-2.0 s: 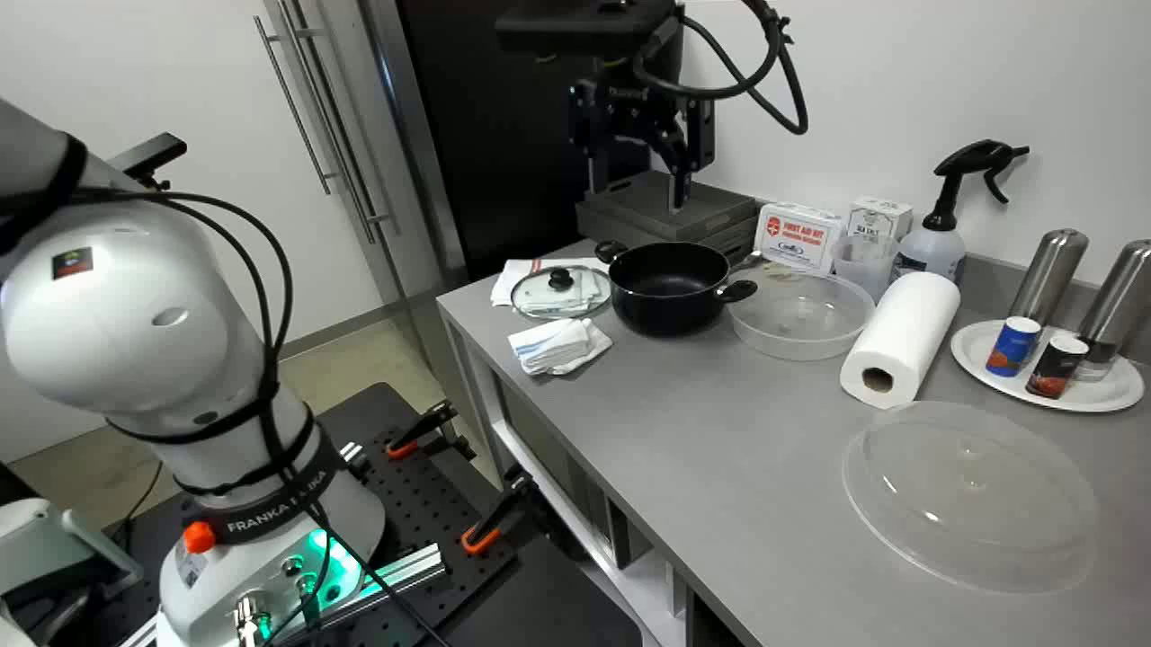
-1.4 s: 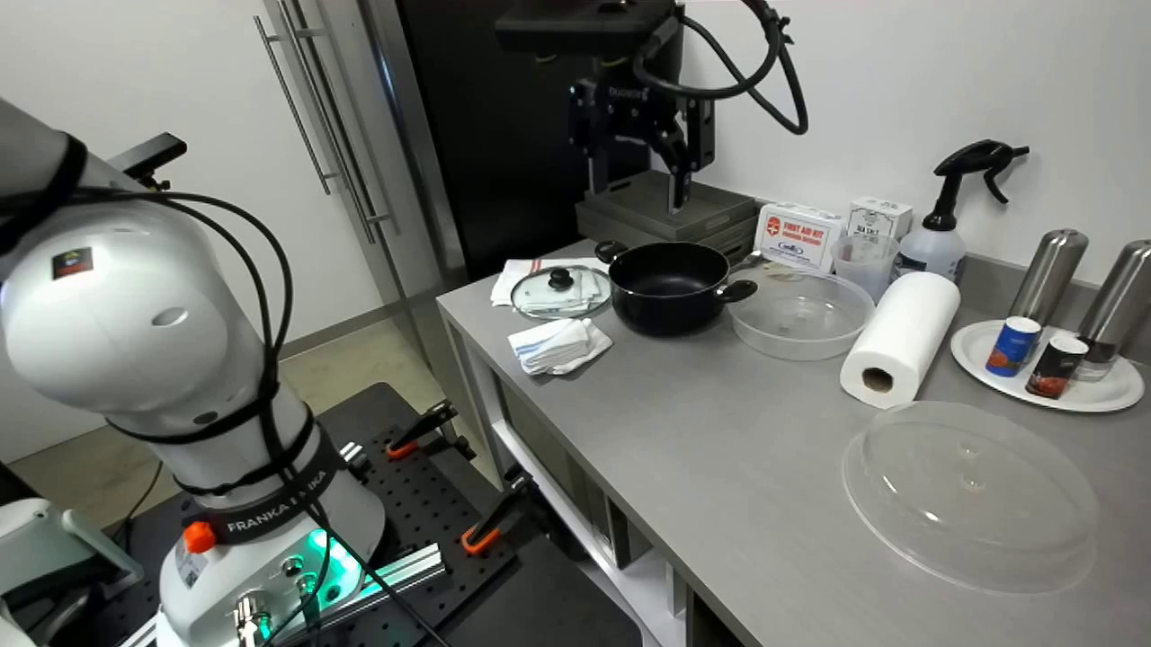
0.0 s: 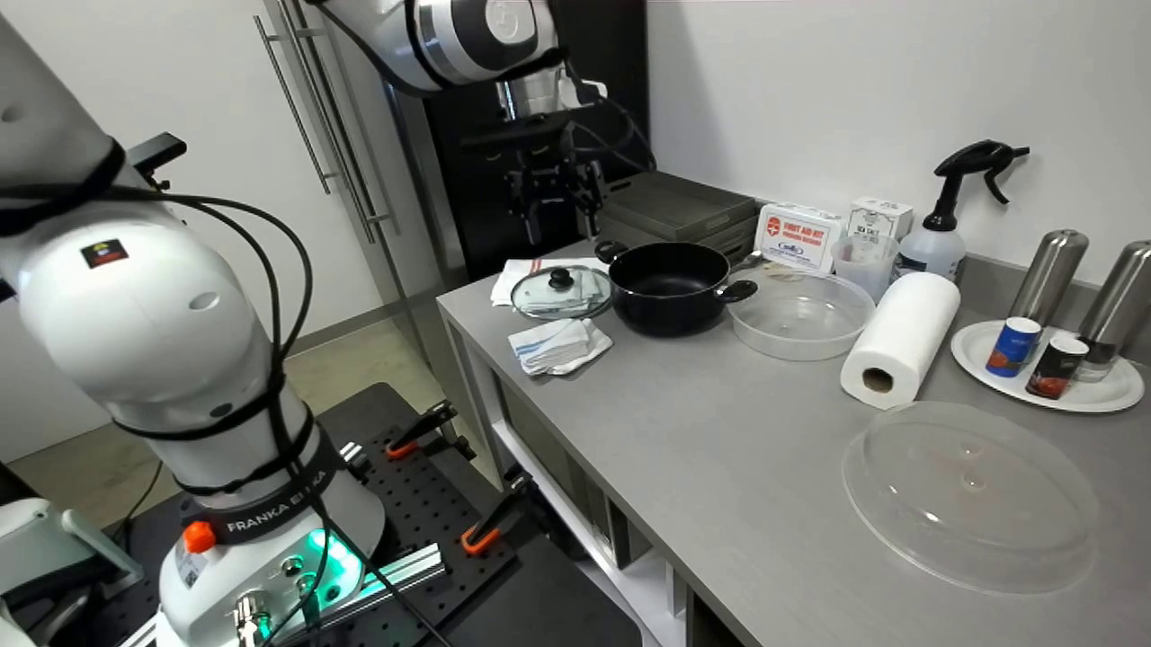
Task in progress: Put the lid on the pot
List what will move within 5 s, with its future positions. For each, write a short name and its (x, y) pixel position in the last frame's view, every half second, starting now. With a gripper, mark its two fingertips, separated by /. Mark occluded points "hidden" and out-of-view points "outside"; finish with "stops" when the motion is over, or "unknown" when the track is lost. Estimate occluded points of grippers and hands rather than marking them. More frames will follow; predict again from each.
gripper: (594, 238)/(542, 242) (587, 244)/(539, 256) (587, 253)/(543, 267) (582, 261)/(542, 274) (578, 260)/(541, 272) (580, 266)/(545, 277) (577, 269)/(542, 278) (578, 265)/(543, 273) (588, 264)/(553, 270) stops

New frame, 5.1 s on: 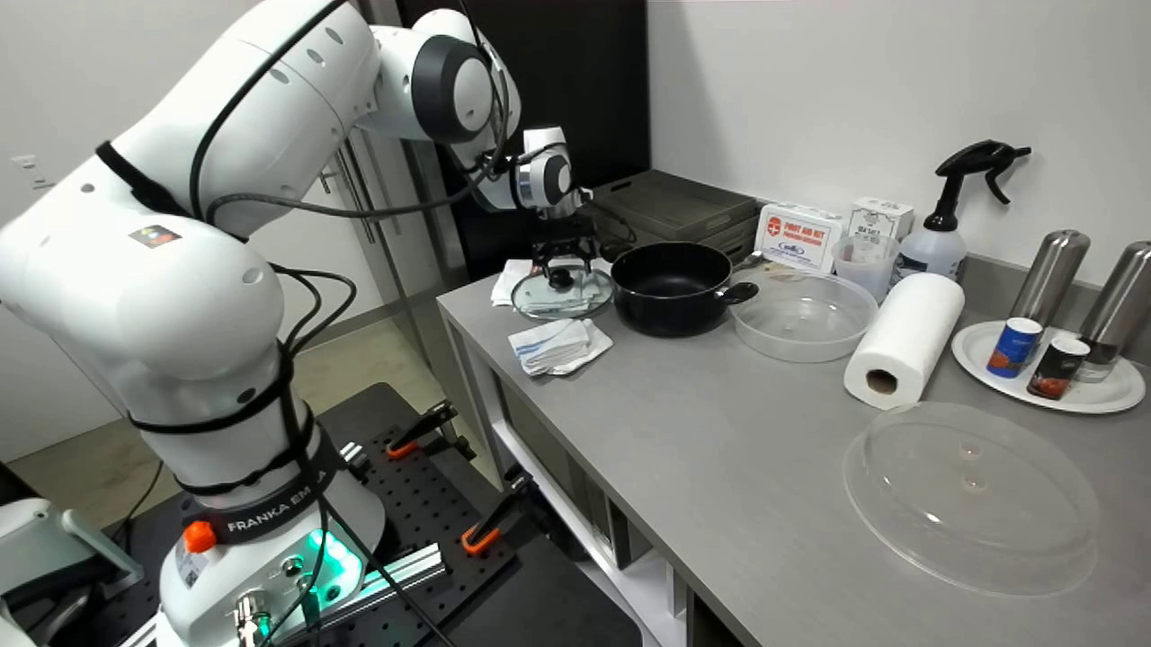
glass lid with black knob: (561, 291) (562, 291) (563, 291) (563, 291) (563, 291) (550, 296) (536, 298) (532, 293) (531, 284) (537, 277) (559, 266)
gripper: (587, 273)/(552, 278) (581, 275)/(553, 279) (584, 274)/(552, 278) (575, 277)/(555, 280) (574, 278)/(555, 280) (560, 281)/(541, 285) (544, 283)/(524, 286) (542, 277)/(523, 282) (540, 266)/(521, 271) (545, 260)/(525, 265) (567, 247)/(546, 253)

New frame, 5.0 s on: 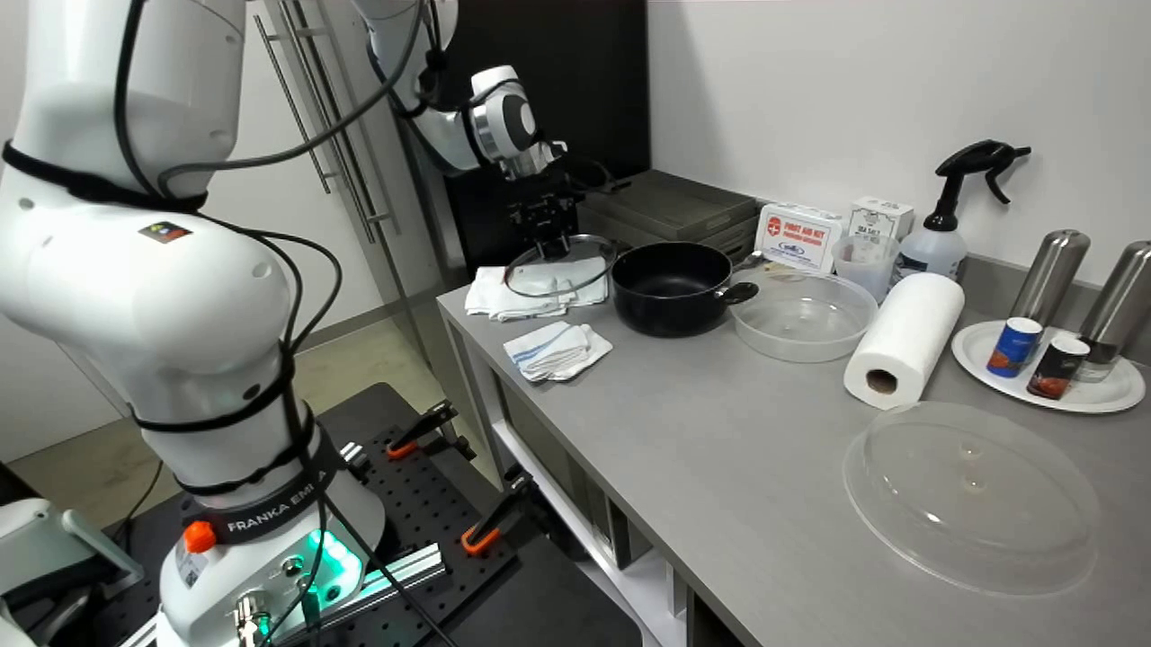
glass lid with black knob: (559, 266) (581, 253) (597, 243) (602, 248) (603, 253) (620, 253) (635, 247) (649, 243) (662, 246) (670, 252) (673, 259)
gripper: (567, 247)/(546, 253) (589, 235)/(569, 241) (605, 223)/(584, 229) (609, 229)/(589, 234) (610, 235)/(590, 240) (628, 237)/(607, 242) (642, 228)/(621, 231) (657, 227)/(636, 228) (671, 231)/(650, 231) (680, 235)/(659, 235) (684, 244)/(663, 243)

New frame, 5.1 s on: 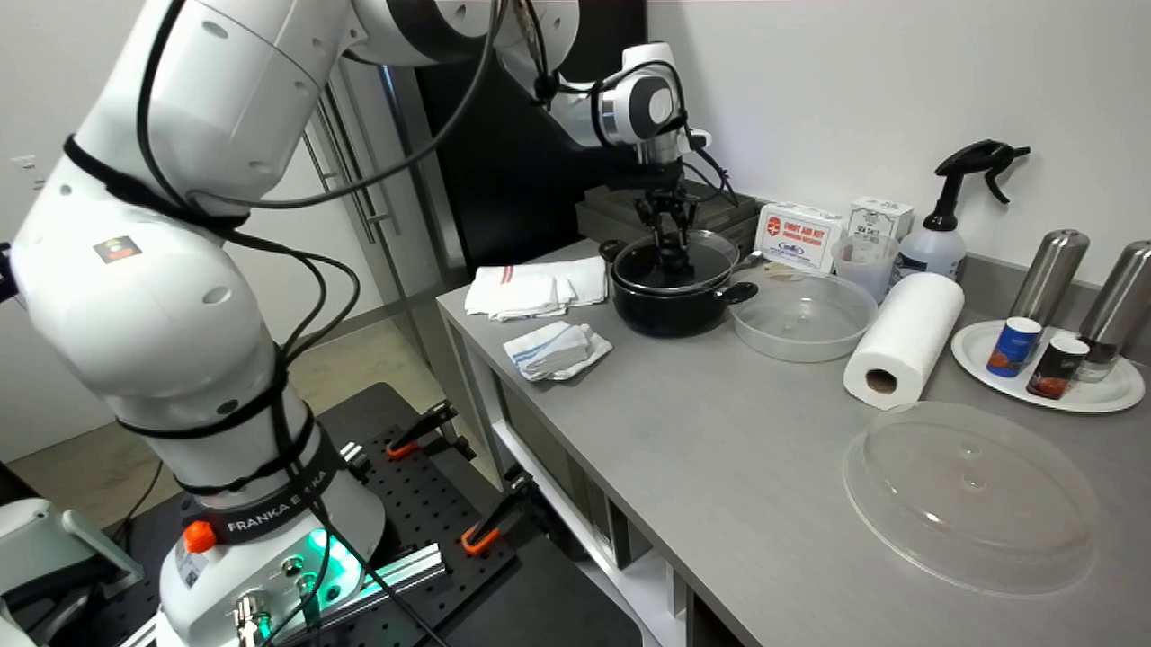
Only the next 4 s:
gripper: (684, 246)/(664, 245) (684, 250)/(664, 249) (683, 251)/(662, 250) (681, 252)/(661, 250) (681, 252)/(661, 250) (686, 248)/(653, 246) (689, 245)/(651, 243) (690, 235)/(651, 233) (687, 218)/(647, 218)

